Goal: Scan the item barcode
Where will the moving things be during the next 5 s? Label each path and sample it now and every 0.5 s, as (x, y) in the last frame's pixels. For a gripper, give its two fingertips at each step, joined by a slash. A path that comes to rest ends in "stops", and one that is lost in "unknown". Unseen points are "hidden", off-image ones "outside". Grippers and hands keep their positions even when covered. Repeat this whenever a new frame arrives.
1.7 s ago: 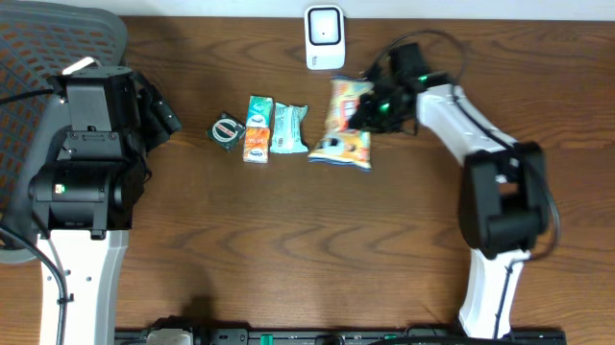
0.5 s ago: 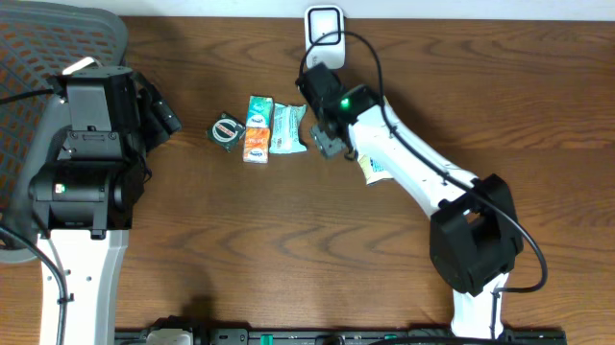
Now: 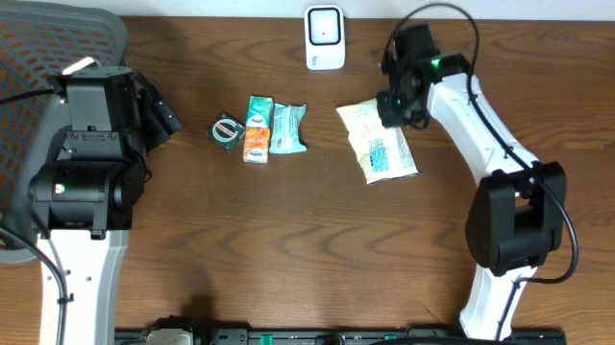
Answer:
yellow and white snack bag: (378, 140) (380, 147) (380, 153) (379, 154) (377, 156) (374, 154) (371, 151) stops
robot's right gripper: (388, 118)/(391, 118) (384, 151)/(386, 151) (377, 114)/(382, 113) (360, 116)/(366, 115) (386, 150)/(392, 149) (348, 160)/(357, 159) (362, 128)/(379, 124) (352, 130)/(372, 129) (367, 168)/(387, 165) (359, 139)/(404, 134) (387, 123)/(425, 134)

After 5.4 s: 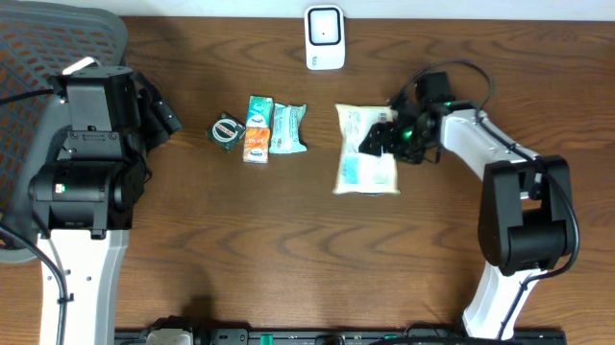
yellow and white snack bag: (367, 149) (350, 149) (351, 149) (351, 149) (351, 149) (357, 152) (375, 152) (382, 147) (379, 134) (373, 113) (373, 113)
robot's right gripper: (361, 150)/(384, 156) (365, 149)/(375, 150) (337, 138)/(349, 137) (331, 175)/(344, 174) (350, 143)/(357, 143) (314, 170)/(314, 170) (421, 152)/(423, 152) (392, 167)/(397, 168) (397, 148)/(405, 149) (384, 79)/(410, 85) (371, 104)/(402, 113)

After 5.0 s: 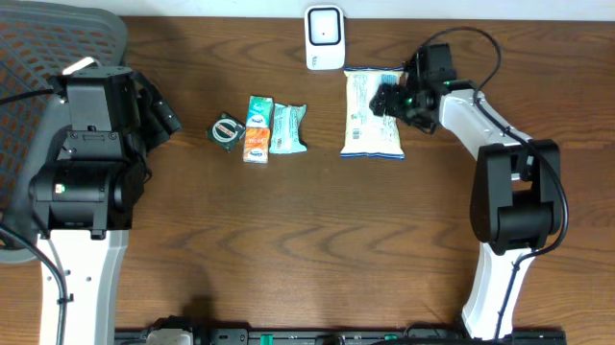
yellow and white snack bag: (373, 113) (369, 107) (378, 79) (353, 59) (345, 83) (354, 109) (363, 135) (360, 117) (354, 88) (345, 67) (351, 93)
robot's right gripper: (371, 104)/(402, 113) (364, 111)/(364, 111) (378, 71)/(378, 71) (352, 51)/(352, 51) (344, 72)/(344, 72) (353, 118)/(355, 118) (352, 139)/(379, 132) (340, 142)/(340, 142) (369, 84)/(369, 84) (338, 67)/(338, 67) (344, 97)/(344, 97)

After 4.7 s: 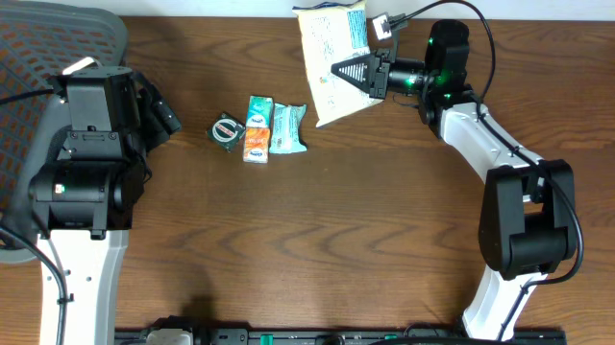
yellow and white snack bag: (339, 63) (359, 113) (401, 123) (389, 135) (377, 147) (364, 154) (351, 143) (335, 47) (326, 20) (352, 19) (483, 61)
robot's right gripper: (333, 68)/(333, 68) (356, 116)/(356, 116) (401, 130)/(401, 129) (346, 170)/(370, 155) (334, 135)/(377, 120) (352, 151)/(380, 145) (356, 151)/(356, 151) (338, 26)/(338, 26) (334, 4)/(334, 4) (357, 4)/(357, 4) (512, 40)/(520, 39)

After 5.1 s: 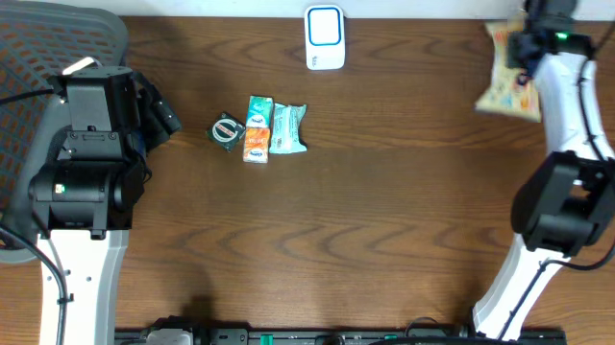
yellow and white snack bag: (514, 71) (538, 82) stops
light teal packet: (288, 128) (288, 128) (288, 128) (288, 128) (293, 123) (317, 96) (328, 81) (335, 69) (340, 64) (348, 82) (367, 120)
robot's right gripper: (522, 49)/(553, 49) (479, 64)/(518, 67) (347, 88)/(381, 87) (276, 119)/(311, 118) (280, 131)/(295, 132) (306, 113)/(306, 113) (356, 61)/(356, 61) (346, 61)/(346, 61) (342, 67)/(342, 67) (352, 83)/(352, 83) (389, 140)/(391, 139)

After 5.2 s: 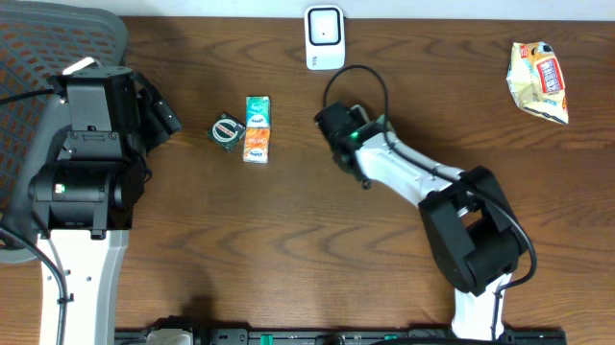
light teal packet: (373, 132) hidden (367, 157) (362, 151) (341, 90) (332, 42) (332, 15) (369, 25) (437, 64) (505, 103) (509, 105)
robot's right gripper: (375, 154)/(385, 147) (338, 159)/(357, 145) (355, 150)/(381, 138) (359, 164)/(368, 160) (335, 85)/(339, 84) (317, 11)/(322, 11) (331, 20)/(335, 20) (398, 17)/(403, 17) (501, 101)/(543, 104) (479, 90)/(525, 98) (343, 74)/(384, 71)

